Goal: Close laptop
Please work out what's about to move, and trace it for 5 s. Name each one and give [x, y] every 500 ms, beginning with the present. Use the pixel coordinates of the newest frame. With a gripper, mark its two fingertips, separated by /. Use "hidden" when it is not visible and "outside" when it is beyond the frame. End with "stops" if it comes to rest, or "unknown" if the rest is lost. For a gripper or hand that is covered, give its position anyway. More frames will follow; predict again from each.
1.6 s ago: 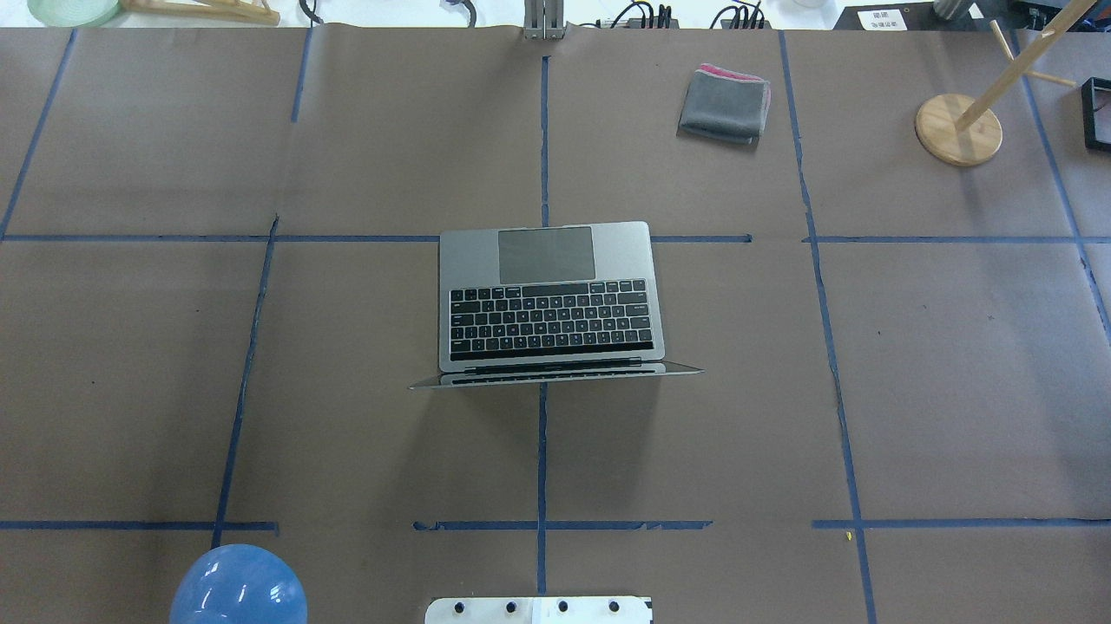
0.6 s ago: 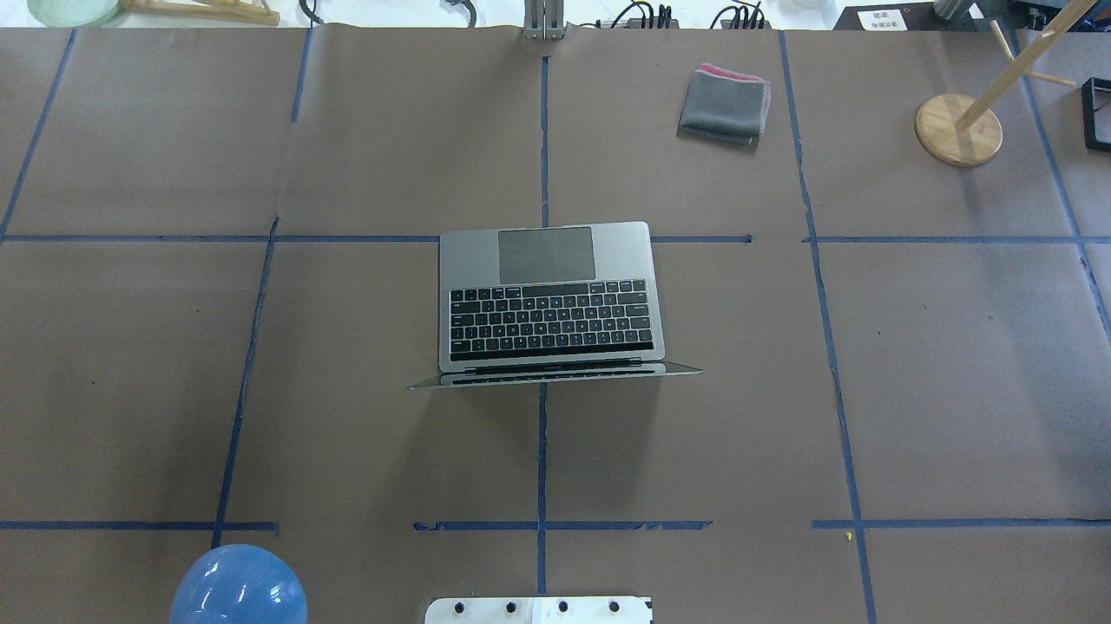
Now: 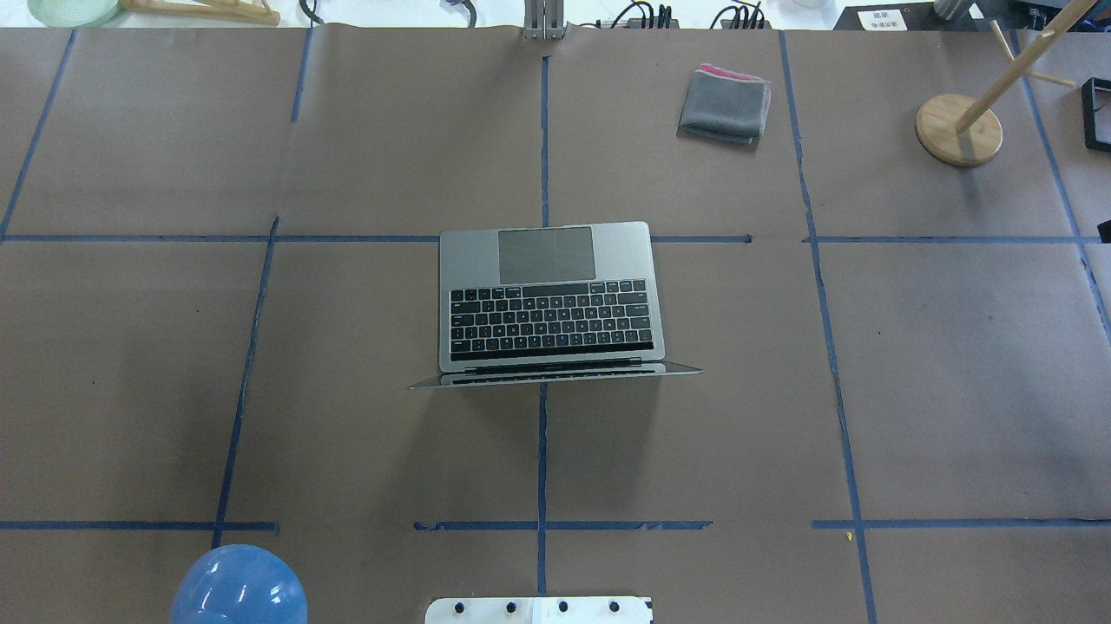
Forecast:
robot's left gripper: outside outside/[32, 249] [120, 318]/[166, 317] [235, 374]/[283, 371] [290, 416]/[337, 418] [361, 437]/[377, 437] [414, 439]/[415, 439] [427, 435]/[427, 435] [428, 430]/[429, 430] [426, 417]/[427, 416] [423, 390]/[423, 390]
robot's right gripper: [1102, 236]/outside [985, 263]/[1049, 269] [869, 314]/[925, 326] [790, 396]/[846, 399] [744, 461]/[799, 455] [712, 467]/[744, 466] [699, 464]/[705, 464] [688, 446]/[688, 446] [694, 400]/[694, 400] [672, 365]/[672, 365] [675, 333]/[675, 333]

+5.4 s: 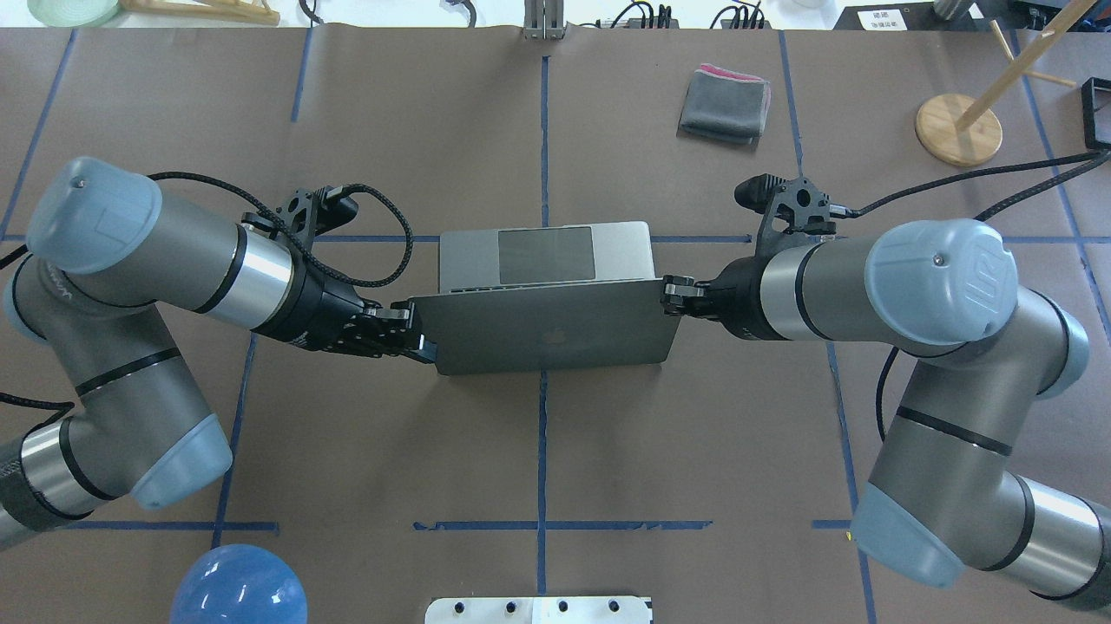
robot's left gripper: [433, 357]/[433, 357] [443, 321]/[443, 321] [443, 279]/[444, 278] [449, 251]/[450, 251] [444, 235]/[444, 235] [447, 253]/[448, 253] [442, 248]/[444, 247] [332, 228]/[384, 221] [129, 176]/[199, 188] outside outside
robot's right gripper: [668, 307]/[668, 307] [662, 282]/[662, 282] [664, 260]/[665, 260] [660, 242]/[660, 242] [647, 235]/[647, 235] [642, 239]/[642, 239] [635, 229]/[646, 232] [711, 203]/[762, 211] [893, 192]/[960, 184] [1109, 207]/outside outside

